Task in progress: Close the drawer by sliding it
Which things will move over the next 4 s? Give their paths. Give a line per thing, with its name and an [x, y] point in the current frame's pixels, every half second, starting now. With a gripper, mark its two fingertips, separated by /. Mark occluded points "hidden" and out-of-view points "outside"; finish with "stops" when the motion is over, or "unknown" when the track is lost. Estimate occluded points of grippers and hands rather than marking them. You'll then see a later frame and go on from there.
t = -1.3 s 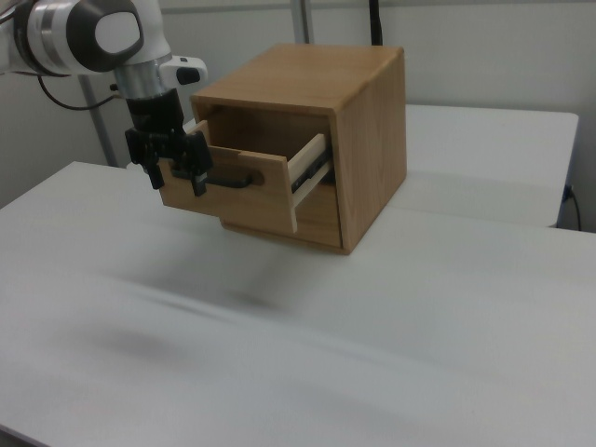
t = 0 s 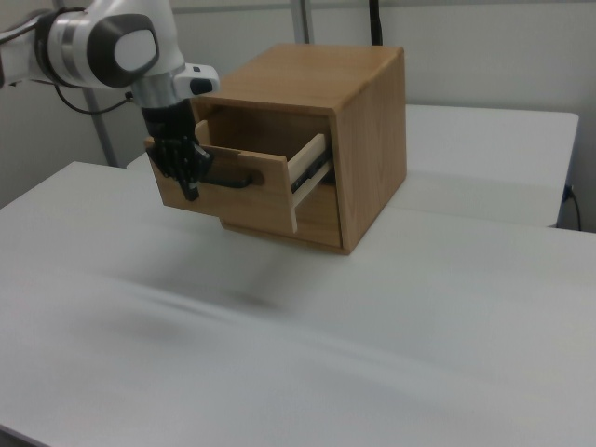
wooden drawer with black handle: [253, 162] [258, 157] [264, 152] [272, 143] [280, 134] [284, 129] stops
gripper: [195, 199]/[193, 198] [210, 205]/[208, 205] [222, 198]/[221, 198] [241, 184]/[240, 183] [259, 158]/[258, 158] [260, 157]/[259, 157] [237, 191]/[236, 191] [205, 190]/[198, 189] [213, 189]/[178, 181]

